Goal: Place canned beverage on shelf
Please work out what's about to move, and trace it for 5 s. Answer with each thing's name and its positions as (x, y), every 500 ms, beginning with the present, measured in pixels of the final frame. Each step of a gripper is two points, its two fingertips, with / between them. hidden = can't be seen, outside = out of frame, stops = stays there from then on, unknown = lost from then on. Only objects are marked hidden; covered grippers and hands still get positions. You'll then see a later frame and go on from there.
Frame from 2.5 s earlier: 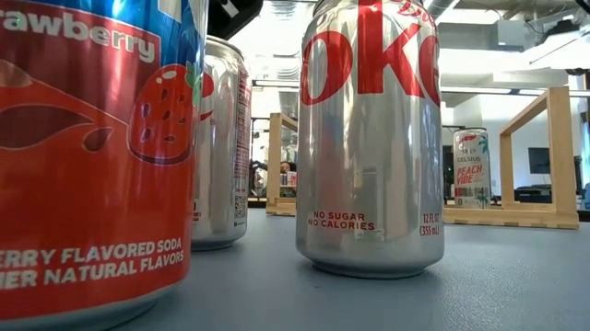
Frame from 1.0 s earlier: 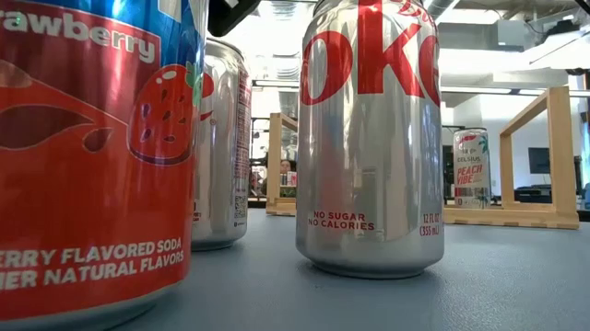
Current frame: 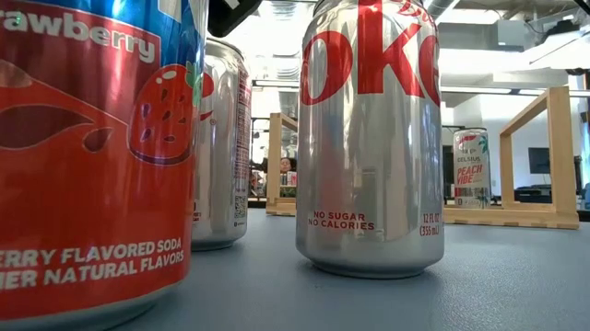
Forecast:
robot's right gripper: outside outside outside outside outside outside outside outside outside outside (388, 22)/(389, 31)

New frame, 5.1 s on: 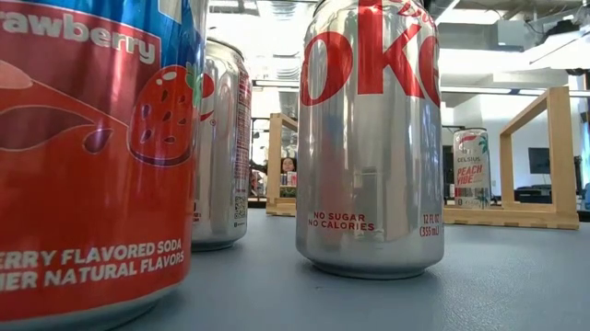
robot's right gripper: (401, 45)/(401, 52) (419, 112)/(420, 116) (411, 137)/(418, 138) (413, 152)/(420, 152) (411, 147)/(419, 148) (410, 146)/(419, 148) (416, 156)/(425, 157) (418, 156)/(426, 157) (415, 157)/(424, 158) (415, 158)/(426, 157) (417, 159)/(430, 158)

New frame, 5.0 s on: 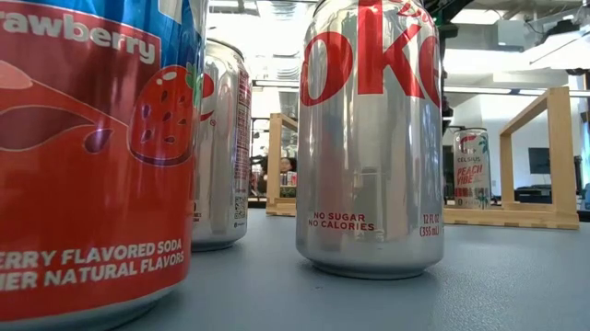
robot's right gripper: (417, 159)/(430, 158) (421, 158)/(433, 157) (410, 115)/(422, 117) (427, 130)/(426, 131) (391, 124)/(392, 125) (350, 20)/(350, 21) (375, 89)/(375, 89) (420, 142)/(420, 142) (424, 161)/(424, 161) (415, 163)/(415, 163) (410, 163)/(410, 163)

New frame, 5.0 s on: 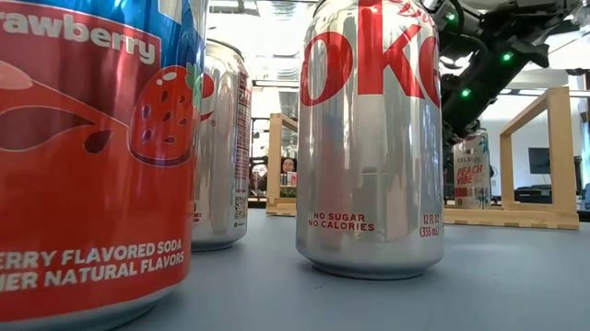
robot's right gripper: (410, 163)/(410, 163) (371, 56)/(371, 56) outside outside outside/(327, 3) outside/(348, 14) outside/(342, 16) outside/(334, 46) (390, 86)/(366, 134) (379, 96)/(367, 136) (373, 67)/(368, 136)

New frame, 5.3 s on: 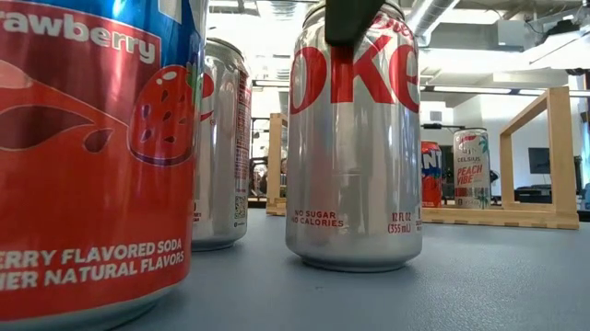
silver Diet Coke can: (354, 136) (351, 139) (355, 115) (364, 86) (366, 92) (366, 118) (370, 142) (373, 166) (373, 176) stops
robot's right gripper: (341, 50)/(352, 127) (328, 79)/(338, 126) (349, 80)/(345, 112) (356, 29)/(355, 50) (358, 75)/(360, 83) (362, 110)/(364, 116) (358, 136)/(361, 142) (368, 158)/(371, 164) stops

